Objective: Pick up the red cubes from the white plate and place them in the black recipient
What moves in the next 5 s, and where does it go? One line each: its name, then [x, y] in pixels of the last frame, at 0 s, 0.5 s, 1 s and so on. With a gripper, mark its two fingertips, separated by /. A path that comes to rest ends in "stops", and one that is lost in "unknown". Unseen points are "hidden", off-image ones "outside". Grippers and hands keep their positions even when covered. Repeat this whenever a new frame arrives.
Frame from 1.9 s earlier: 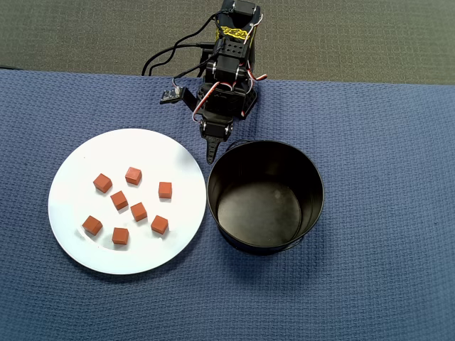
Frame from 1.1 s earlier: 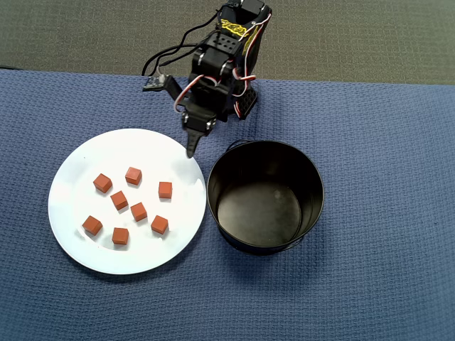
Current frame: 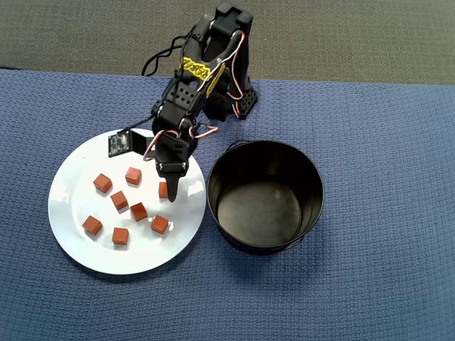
red cube: [165, 190] [165, 190] [170, 186] [176, 181] [216, 186] [263, 204] stops
red cube: [133, 175] [133, 175] [133, 175] [133, 175] [133, 175] [133, 175] [133, 175] [133, 175] [133, 176] [147, 173] [163, 169]
gripper: [170, 177]/[171, 194] [163, 183]/[161, 196] [162, 182]/[162, 184] [158, 171]/[157, 173] [205, 183]/[205, 185] [226, 181]/[228, 200] [147, 163]/[139, 180] [146, 159]/[139, 176] [143, 162]/[136, 177] [137, 166]/[135, 169] [131, 162]/[130, 164]

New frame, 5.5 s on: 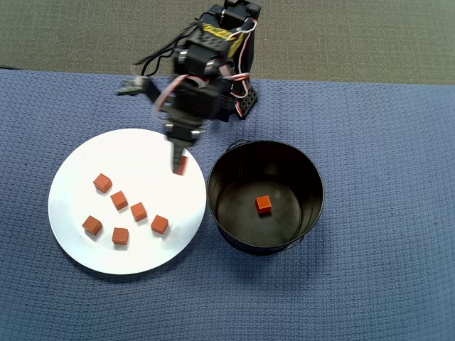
red cube: [263, 204] [265, 204] [276, 202] stops
red cube: [180, 165] [259, 207] [246, 232] stops
red cube: [159, 224] [159, 224] [159, 224] [159, 224] [159, 224] hidden [158, 226] [156, 212] [193, 212] [240, 217] [281, 220]
gripper: [179, 164]/[178, 165] [257, 184]/[261, 196] [172, 184]/[166, 199] [152, 198]/[143, 214] [162, 212]/[154, 228] [171, 216]/[164, 231] [164, 221]/[159, 233] [164, 214]/[163, 216] [188, 188]/[187, 190] [261, 188]/[263, 199] [168, 198]/[163, 216]

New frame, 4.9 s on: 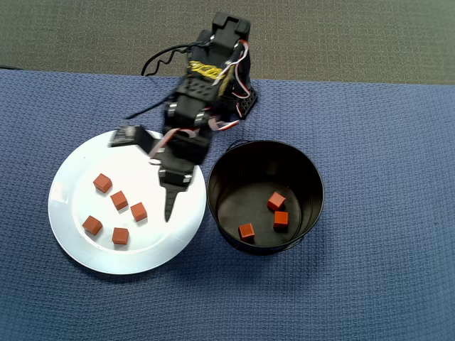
red cube: [120, 236] [120, 236] [120, 236] [120, 236] [118, 234] [119, 205] [186, 179] [253, 194] [262, 196] stops
gripper: [178, 198]/[173, 216] [132, 210]/[127, 230] [124, 223]/[119, 241] [121, 230]/[117, 245] [118, 233]/[117, 235] [111, 204]/[110, 206] [183, 173]/[183, 174] [250, 168]/[258, 184] [161, 189]/[153, 209] [104, 197]/[88, 214] [95, 206]/[81, 220]

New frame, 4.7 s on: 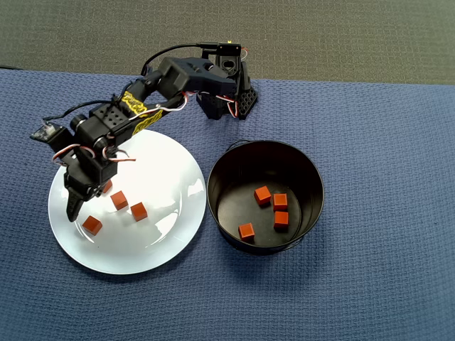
red cube: [92, 225] [92, 225] [91, 228] [91, 228] [137, 212] [213, 188] [267, 211] [248, 210] [241, 209] stops
gripper: [97, 200]/[81, 215] [94, 209]/[81, 222] [93, 224]/[81, 237] [94, 226]/[91, 229] [77, 199]/[75, 200] [185, 179]/[185, 181] [243, 180]/[246, 199] [153, 195]/[148, 219] [138, 196]/[148, 217] [131, 203]/[140, 223] [132, 206]/[138, 220]

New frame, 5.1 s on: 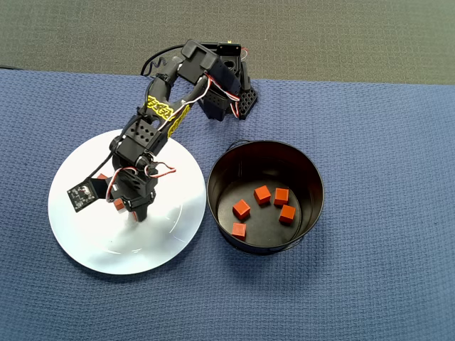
red cube: [287, 215] [287, 215] [287, 215] [294, 207] stops
red cube: [241, 209] [241, 209] [241, 209] [241, 209] [241, 209] [241, 209] [241, 209] [241, 209] [241, 209] [238, 204] [235, 193]
red cube: [139, 212] [123, 194] [245, 201] [272, 211] [272, 211] [272, 211] [272, 211] [272, 211] [272, 211] [278, 215] [291, 222]
red cube: [119, 200] [119, 200] [119, 200] [119, 200] [119, 200] [119, 200] [119, 200] [120, 199] [133, 189] [192, 196] [278, 236]
gripper: [133, 208]/[136, 215] [122, 193]/[122, 195] [236, 188]/[243, 199] [131, 187]/[117, 205] [104, 182]/[82, 189] [125, 192]/[103, 198] [132, 198]/[113, 205] [133, 203]/[119, 210] [127, 197]/[125, 198] [199, 178]/[198, 179] [213, 170]/[205, 191]

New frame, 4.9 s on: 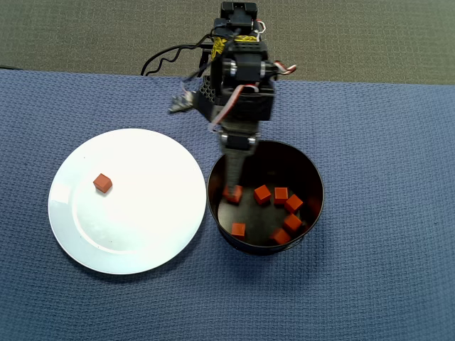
red cube: [232, 193] [247, 193] stops
red cube: [280, 237] [269, 236] stops
red cube: [102, 183] [102, 183] [102, 183] [102, 183] [103, 183] [103, 183] [102, 184] [102, 184] [103, 183] [107, 169] [227, 178]
gripper: [236, 171]/[233, 193] [141, 161]/[132, 180] [114, 168]/[104, 185] [107, 177]/[96, 193] [101, 178]/[98, 182] [101, 179]/[93, 188] [100, 180]/[91, 191] [106, 183]/[97, 193] [107, 183]/[105, 185] [109, 171]/[107, 172] [226, 182]/[226, 184]

